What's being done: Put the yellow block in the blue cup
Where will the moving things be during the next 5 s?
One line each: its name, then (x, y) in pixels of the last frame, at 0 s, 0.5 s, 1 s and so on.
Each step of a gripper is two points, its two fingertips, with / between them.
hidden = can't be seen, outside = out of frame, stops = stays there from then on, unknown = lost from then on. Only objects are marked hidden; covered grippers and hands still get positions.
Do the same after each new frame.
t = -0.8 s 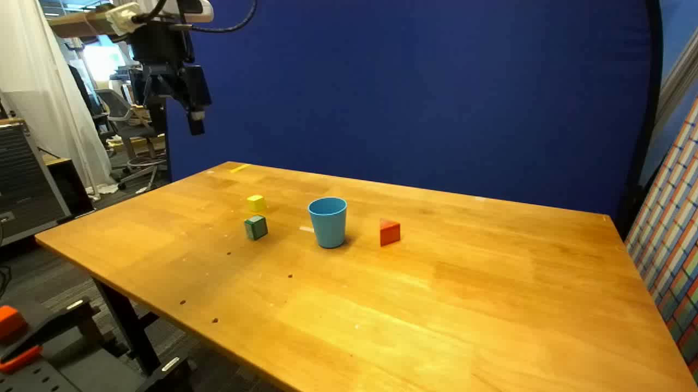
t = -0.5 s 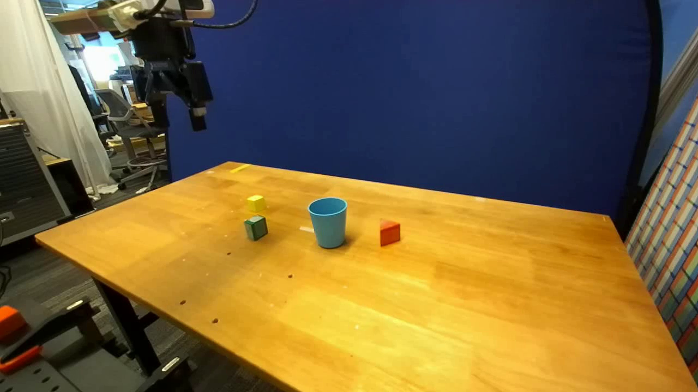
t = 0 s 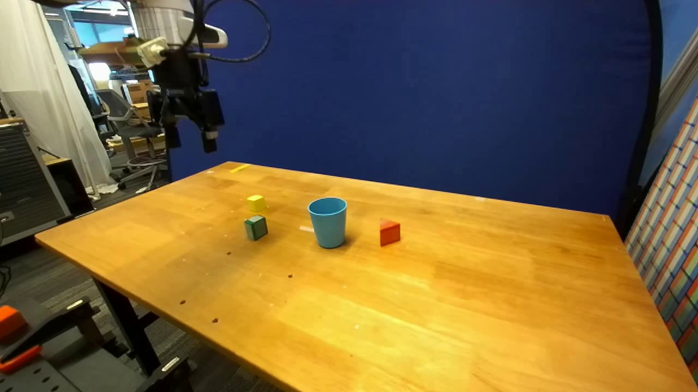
yellow block: (256, 203) (256, 203) (256, 203) (258, 205) (258, 206) (258, 206) (258, 206) (258, 206) (264, 204) (279, 200) (293, 195)
gripper: (211, 152)/(177, 148) (242, 198)/(210, 195) (269, 207)/(240, 207) (277, 197)/(258, 198) (274, 202)/(248, 202) (264, 214)/(248, 214) (269, 214)/(240, 213) (266, 216)/(237, 215) (268, 216)/(241, 215) (267, 214)/(255, 214) (295, 208)/(285, 207)

